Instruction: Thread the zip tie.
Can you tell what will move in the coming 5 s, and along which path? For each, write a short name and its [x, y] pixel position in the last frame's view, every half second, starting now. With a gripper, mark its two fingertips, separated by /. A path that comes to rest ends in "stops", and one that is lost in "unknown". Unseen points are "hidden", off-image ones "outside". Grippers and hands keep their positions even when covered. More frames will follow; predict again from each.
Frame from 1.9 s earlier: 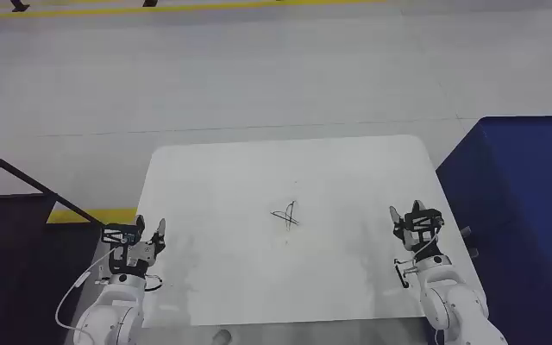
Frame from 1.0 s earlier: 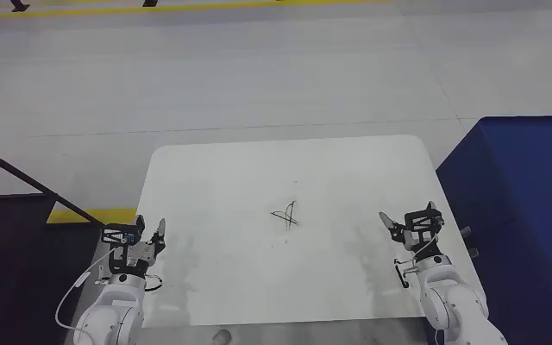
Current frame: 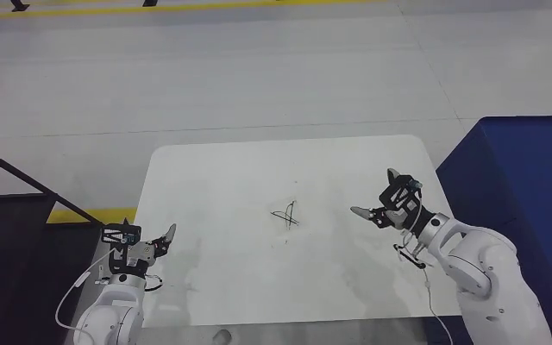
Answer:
robot's right gripper: [350, 212]/[389, 172] [342, 213]/[376, 171] [307, 207]/[323, 167] [307, 207]/[323, 167] [307, 207]/[323, 167] [297, 201]/[313, 162] [304, 196]/[319, 158] [281, 219]/[286, 172] [272, 221]/[280, 179] [275, 231]/[281, 194] [282, 225]/[284, 209]

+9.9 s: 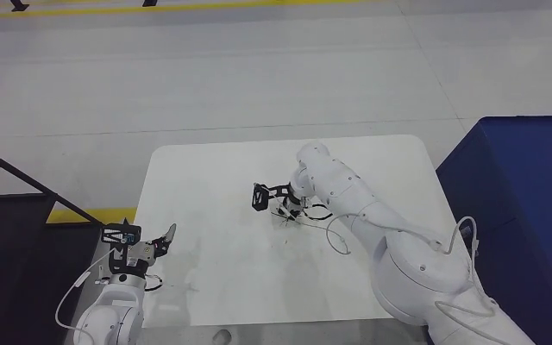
black zip tie: [286, 216] [285, 218] [275, 218] [265, 241] [261, 247] [280, 246] [294, 246] [290, 251] [289, 260] [287, 268] [282, 275]
robot's left gripper: [123, 220]/[179, 226] [123, 220]/[179, 226] [123, 220]/[179, 226] [123, 220]/[179, 226] [123, 220]/[179, 226] [123, 220]/[179, 226] [123, 220]/[179, 226] [163, 230]/[200, 241] [194, 249]/[209, 252] [236, 269]/[230, 252] [248, 283]/[246, 266]
robot's right gripper: [285, 218]/[285, 218] [276, 215]/[276, 214] [272, 220]/[272, 220] [262, 243]/[262, 242] [258, 248]/[258, 248] [258, 252]/[257, 251] [291, 247]/[291, 246] [286, 252]/[286, 252] [290, 262]/[289, 262] [284, 271]/[284, 270] [278, 277]/[278, 277]

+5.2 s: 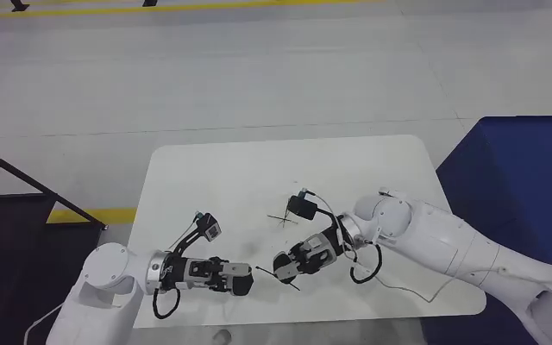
black zip tie: [279, 277] [273, 280] [271, 282] [270, 284] [269, 285] [266, 277] [257, 245] [264, 245] [293, 243] [294, 246] [292, 250]
robot's left gripper: [252, 281]/[249, 268] [261, 283]/[261, 275] [262, 281]/[262, 276] [260, 279]/[260, 275] [261, 280]/[260, 280] [259, 282]/[259, 282] [237, 241]/[236, 241] [240, 243]/[240, 243] [279, 244]/[279, 244] [279, 247]/[279, 247] [277, 253]/[277, 252]
robot's right gripper: [275, 279]/[274, 278] [269, 282]/[269, 282] [269, 282]/[269, 282] [269, 282]/[269, 282] [266, 288]/[266, 287] [272, 299]/[264, 278] [316, 237]/[279, 231] [309, 235]/[278, 234] [308, 242]/[280, 247] [287, 245]/[279, 247] [278, 250]/[278, 251]

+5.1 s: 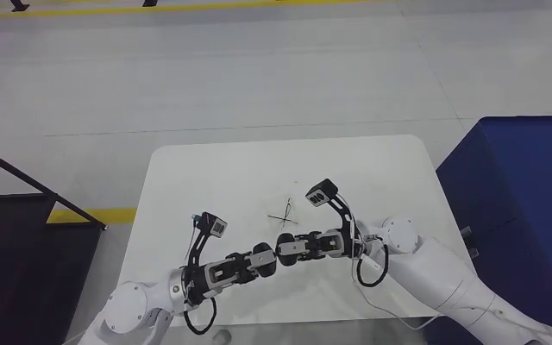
black zip tie: [292, 250] [295, 251] [296, 246] [297, 246] [298, 246] [298, 246] [299, 244] [315, 250] [318, 281] [303, 281] [289, 281]
robot's left gripper: [277, 254]/[277, 254] [281, 252]/[281, 252] [281, 250]/[281, 250] [282, 246]/[281, 246] [284, 247]/[284, 246] [285, 248]/[284, 246] [272, 251]/[259, 239] [254, 246]/[224, 225] stops
robot's right gripper: [278, 251]/[276, 252] [280, 251]/[280, 251] [291, 237]/[283, 239] [286, 246]/[284, 247] [283, 247]/[282, 247] [282, 247]/[282, 247] [286, 244]/[285, 244] [303, 244]/[303, 244] [320, 287]/[319, 286] [321, 284]/[320, 284] [282, 288]/[281, 286]

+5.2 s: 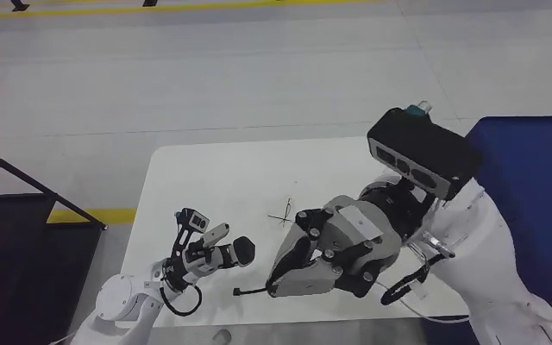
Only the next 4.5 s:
black zip tie: [283, 281] [305, 285] [321, 287] [309, 284] [297, 280] [312, 299] [322, 326] [345, 321] [321, 310] [294, 297]
robot's right gripper: [271, 293]/[270, 292] [336, 297]/[334, 297] [304, 290]/[303, 289] [291, 304]/[290, 302] [286, 302]/[284, 301] [302, 275]/[300, 275] [320, 340]/[318, 339] outside [281, 288]/[281, 286] [277, 325]/[276, 323]

